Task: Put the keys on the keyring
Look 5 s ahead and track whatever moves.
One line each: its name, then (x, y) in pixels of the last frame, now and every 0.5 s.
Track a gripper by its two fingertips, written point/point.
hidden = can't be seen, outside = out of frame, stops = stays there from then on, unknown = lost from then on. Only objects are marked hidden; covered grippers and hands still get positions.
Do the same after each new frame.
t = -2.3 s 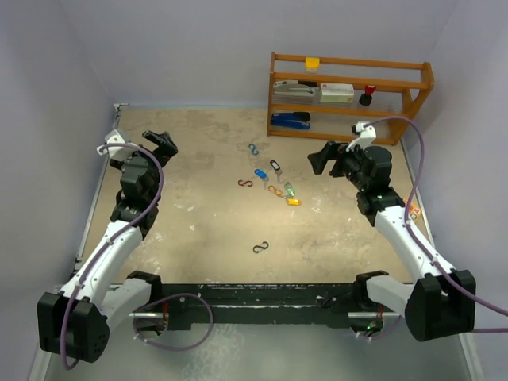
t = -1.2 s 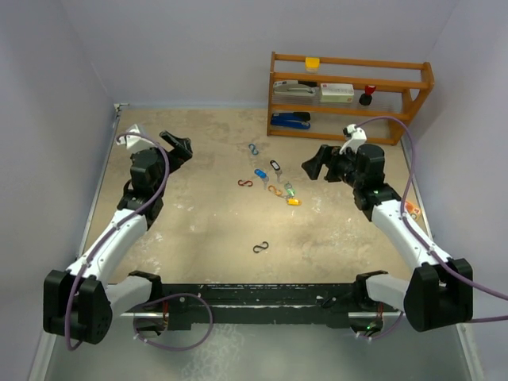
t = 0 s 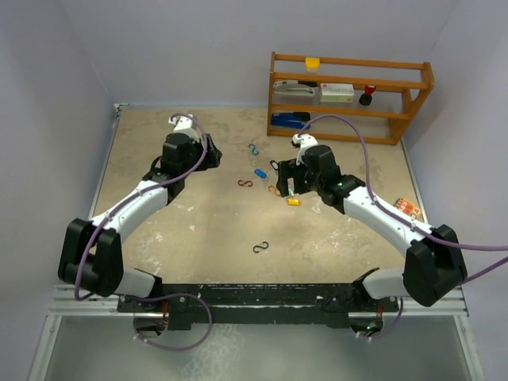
robot's left gripper: (204, 156)/(221, 154) (227, 173)/(245, 175) (241, 173)/(258, 176) (242, 177)/(260, 180) (243, 186)/(261, 190) (236, 187)/(255, 190) (237, 189)/(255, 193) (243, 186)/(256, 189) (244, 185)/(253, 187) (248, 185)/(249, 185) (243, 187)/(244, 187)
robot's right gripper: (277, 185)/(300, 178) (282, 178)/(307, 171) (283, 177)/(309, 171) (284, 178)/(309, 172) (286, 177)/(311, 171) (287, 181)/(313, 175) (287, 181)/(313, 175) (289, 181)/(315, 175) (289, 182)/(315, 175) (289, 182)/(316, 176) (288, 186)/(314, 180)

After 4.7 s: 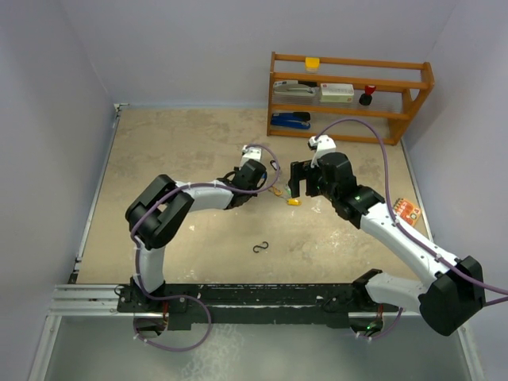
robot's left gripper: (247, 185)/(248, 185) (243, 187)/(245, 187) (245, 188)/(246, 188) (254, 177)/(256, 177) (275, 174)/(277, 174) (280, 178)/(281, 179) (279, 180)/(280, 180) (281, 180)/(282, 180) stops
robot's right gripper: (290, 182)/(316, 176) (289, 195)/(307, 190) (287, 189)/(298, 187) (298, 176)/(324, 177) (320, 166)/(348, 171) (326, 165)/(355, 171) (327, 166)/(356, 172) (328, 167)/(357, 173) stops

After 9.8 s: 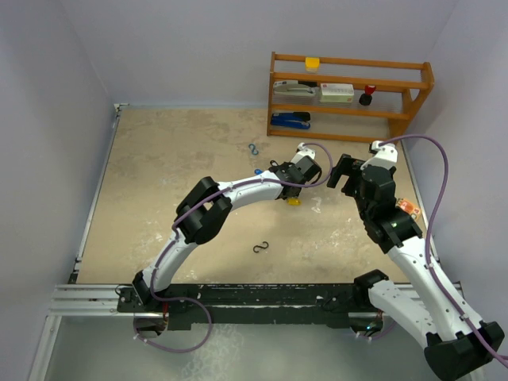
robot's left gripper: (286, 185)/(287, 186) (287, 185)/(288, 186) (287, 185)/(288, 186) (287, 186)/(288, 187) (287, 189)/(288, 189) (288, 187)/(289, 188) (258, 165)/(259, 165) (234, 164)/(235, 164) (215, 168)/(217, 168) (193, 164)/(207, 158) (213, 164)/(232, 158)

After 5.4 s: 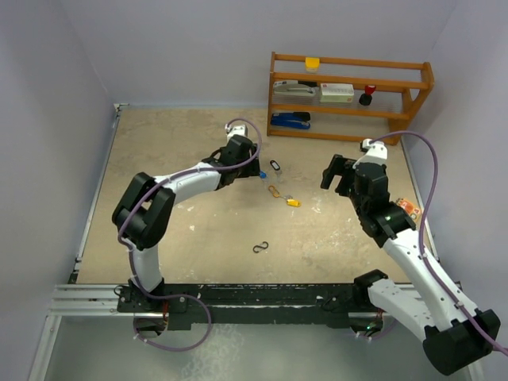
black S-shaped carabiner: (260, 247) (260, 247) (260, 247) (260, 247) (260, 247) hidden hidden hidden hidden hidden (247, 164)
robot's left gripper: (239, 169)/(257, 168) (236, 164)/(253, 163) (227, 156)/(243, 154) (221, 162)/(235, 159) (247, 193)/(264, 199) (260, 235)/(274, 247) (256, 238)/(268, 250) (258, 242)/(266, 250) (265, 244)/(266, 245) (244, 206)/(246, 207) (230, 158)/(232, 158)
robot's right gripper: (325, 171)/(354, 176) (316, 174)/(344, 176) (284, 172)/(307, 169) (273, 188)/(295, 183) (296, 167)/(323, 169) (311, 163)/(338, 167) (311, 167)/(338, 171) (311, 169)/(338, 172) (312, 168)/(339, 172) (310, 172)/(338, 174) (289, 181)/(308, 179)

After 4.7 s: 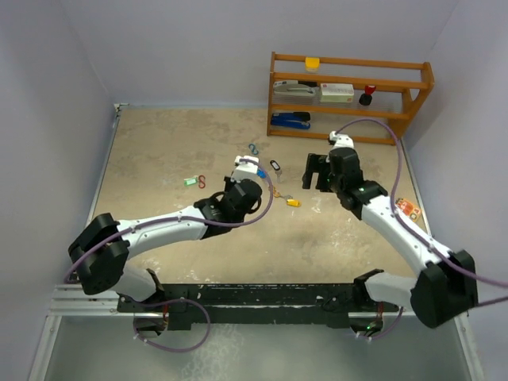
black S-shaped carabiner: hidden (247, 164) (246, 163) (244, 162) (244, 162) (244, 162) hidden hidden (262, 156) (263, 158) (265, 160)
key with yellow tag: (291, 201) (291, 201) (291, 201) (292, 202) (293, 204) (294, 204) (292, 194) (278, 187) (268, 181) (270, 178) (271, 174)
robot's left gripper: (239, 186)/(240, 186) (222, 152)/(224, 151) (226, 151)/(227, 151) (226, 150)/(227, 150) (225, 151)/(227, 151) (226, 151)/(227, 151) (233, 151)/(234, 151) (250, 153)/(251, 152) (261, 155)/(262, 155) (265, 159)/(266, 159) (266, 161)/(267, 162)
robot's right gripper: (304, 177)/(329, 179) (280, 180)/(295, 177) (280, 192)/(292, 189) (283, 199)/(291, 196) (286, 198)/(288, 198) (291, 197)/(291, 197) (292, 184)/(292, 184) (275, 174)/(275, 174) (267, 171)/(267, 171) (268, 169)/(268, 169) (276, 163)/(276, 163)

